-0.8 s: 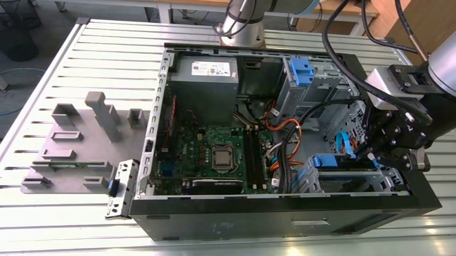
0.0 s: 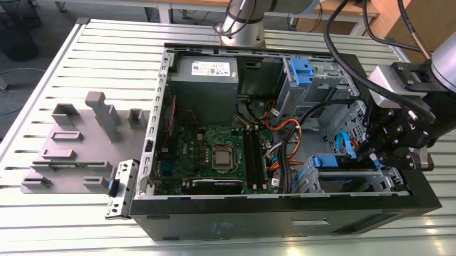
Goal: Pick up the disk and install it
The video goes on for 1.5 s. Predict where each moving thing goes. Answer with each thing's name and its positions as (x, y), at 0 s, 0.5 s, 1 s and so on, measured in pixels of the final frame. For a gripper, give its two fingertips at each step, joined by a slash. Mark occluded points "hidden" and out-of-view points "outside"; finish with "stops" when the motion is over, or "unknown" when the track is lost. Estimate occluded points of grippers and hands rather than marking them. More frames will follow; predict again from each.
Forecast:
black robot gripper: (356, 150)/(359, 159) (360, 145)/(364, 155) (365, 141)/(368, 151) (369, 137)/(373, 147)

